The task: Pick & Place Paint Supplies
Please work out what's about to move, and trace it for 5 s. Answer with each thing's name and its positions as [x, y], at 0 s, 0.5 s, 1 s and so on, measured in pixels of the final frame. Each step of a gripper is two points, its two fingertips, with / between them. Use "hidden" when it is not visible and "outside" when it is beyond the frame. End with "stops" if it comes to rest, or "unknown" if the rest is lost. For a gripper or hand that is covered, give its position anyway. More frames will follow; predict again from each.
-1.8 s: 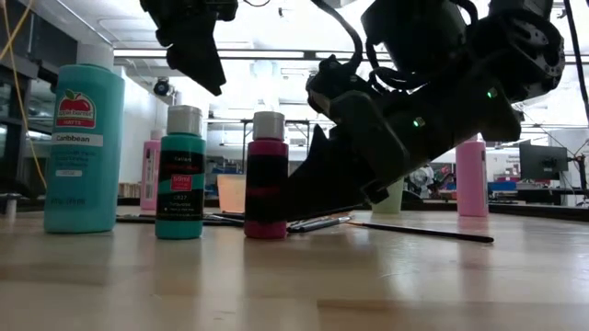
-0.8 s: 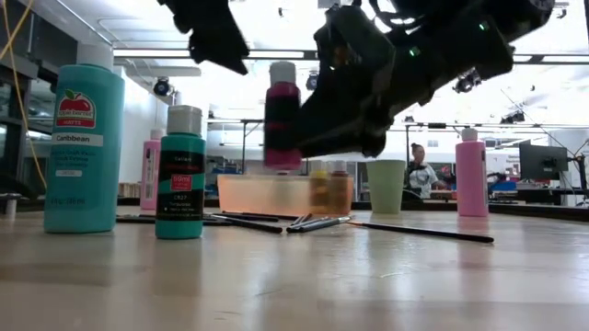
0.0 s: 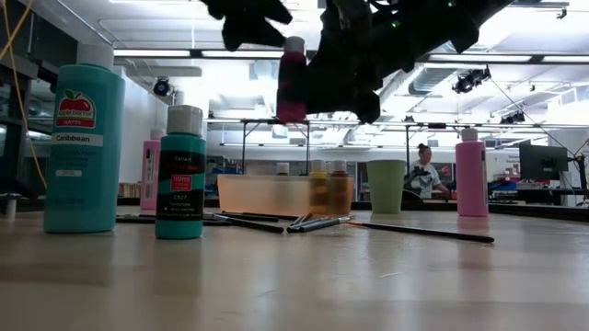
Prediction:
small magenta paint bottle: [293, 80] [290, 79] [292, 81] [292, 104] [292, 127] [298, 147] [313, 166] [315, 174] [312, 178] [306, 178] [303, 180]
robot's left gripper: [286, 47]/[288, 25] [296, 69]/[303, 50] [298, 64]/[302, 54] [298, 71]/[303, 64] [296, 98]/[303, 95] [299, 132]/[306, 130] [313, 149]/[320, 148] [315, 163]/[322, 162] [314, 165]/[322, 164] [312, 162]/[319, 162] [307, 165]/[313, 164]
robot's right gripper: [285, 96]/[290, 108] [283, 93]/[288, 105] [286, 98]/[290, 110] [296, 109]/[306, 128] [345, 96]/[354, 118] [350, 89]/[359, 111] [353, 93]/[363, 114] stops

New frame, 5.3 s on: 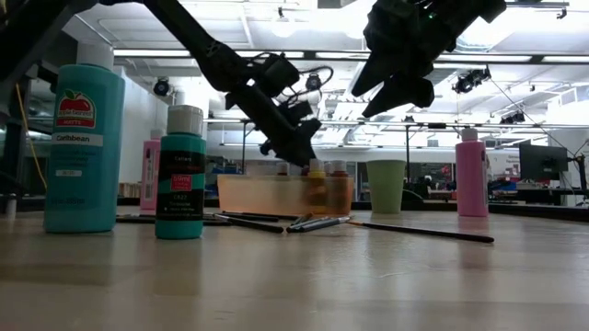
robot's left gripper: [310, 168]/[316, 167] [313, 171]/[319, 170] [311, 173]/[318, 172] [310, 164]/[322, 161] [299, 150]/[310, 147] [297, 116]/[304, 113] [291, 100]/[298, 96] [279, 116]/[288, 112] [211, 105]/[227, 106] [181, 114]/[199, 116] [164, 120]/[182, 122]
robot's right gripper: [353, 96]/[363, 115] [353, 96]/[363, 115] [353, 96]/[363, 116] [353, 96]/[363, 116] [354, 95]/[364, 115] [380, 100]/[389, 118] [401, 94]/[408, 111] [414, 98]/[419, 114] [418, 99]/[420, 115] [415, 96]/[416, 112] [413, 95]/[415, 111]

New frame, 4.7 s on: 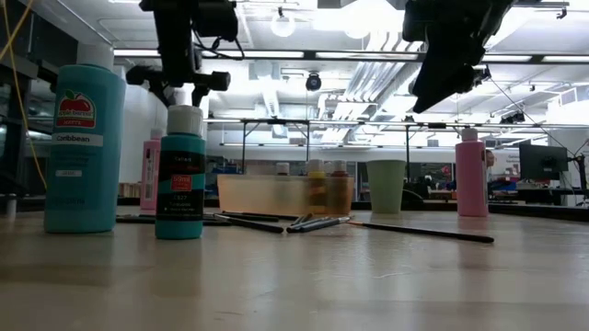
light pink paint bottle: [156, 171] [156, 171] [156, 171] [156, 171] [157, 170] [158, 170] hidden [241, 128] [246, 134] [249, 151] [249, 166]
robot's left gripper: [177, 117]/[194, 118] [158, 115]/[179, 119] [146, 115]/[176, 121] [138, 129]/[168, 135] [152, 133]/[173, 135] [156, 133]/[166, 135] [189, 119]/[199, 119] [221, 98]/[230, 96] [241, 107]/[248, 105] [243, 121]/[251, 121] [244, 132]/[253, 133]

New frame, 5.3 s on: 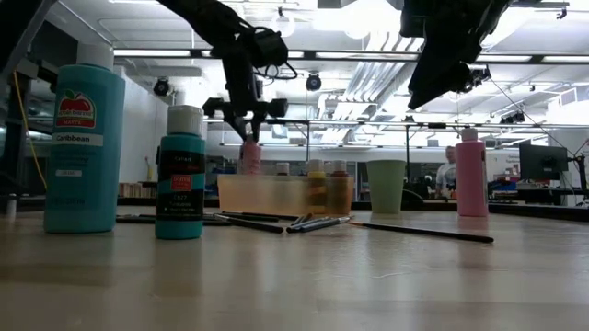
robot's left gripper: [246, 138]/[254, 138] [249, 139]/[250, 139] [243, 142]/[244, 142] [235, 144]/[246, 145] [228, 139]/[247, 143] [221, 136]/[239, 141] [221, 135]/[239, 139] [217, 114]/[234, 116] [210, 94]/[225, 98] [218, 107]/[233, 105] [180, 98]/[190, 87]

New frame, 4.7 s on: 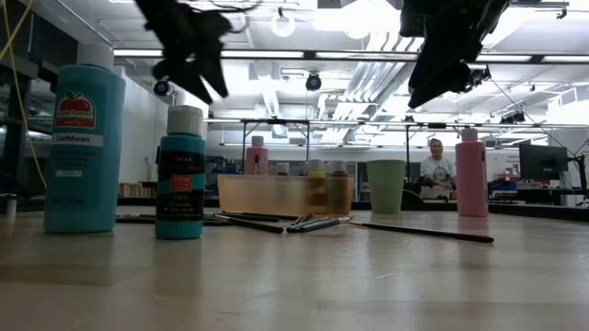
large teal paint bottle: [86, 142] [86, 142] [86, 142] [86, 142] [88, 142] [109, 139] [129, 139] [147, 141] [149, 141] [156, 143] [163, 144]
robot's left gripper: [211, 102]/[225, 96] [156, 107]/[160, 91] [115, 128]/[98, 104] [74, 155]/[38, 126] [91, 186]/[46, 170] [118, 202]/[47, 183] [142, 196]/[90, 180] [160, 192]/[103, 174] [178, 175]/[121, 152] [172, 174]/[139, 158] [168, 172]/[149, 159]
robot's right gripper: [410, 88]/[411, 107] [408, 89]/[409, 107] [408, 89]/[409, 107] [413, 94]/[415, 111] [415, 92]/[416, 110] [424, 87]/[419, 107] [429, 84]/[422, 105] [429, 84]/[421, 105] [426, 86]/[420, 106] stops

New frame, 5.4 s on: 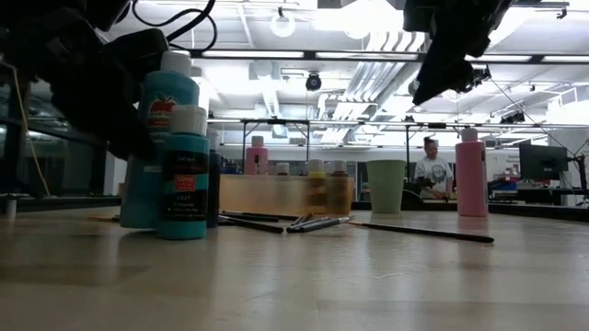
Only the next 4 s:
large teal paint bottle: [162, 143] [185, 106] [208, 68] [211, 63] [210, 65] [210, 65] [212, 63] [213, 60] [224, 54]
robot's left gripper: [166, 169]/[151, 153] [195, 122]/[184, 104] [215, 88]/[209, 69] [212, 92]/[207, 73] [211, 92]/[207, 73] [212, 91]/[208, 71] [214, 90]/[209, 70] [216, 86]/[212, 65] [217, 86]/[212, 58]
robot's right gripper: [418, 82]/[414, 103] [356, 2]/[352, 39] outside/[287, 5] outside/[240, 3] outside/[233, 13] outside/[223, 24] outside/[220, 14] outside outside/[220, 4]

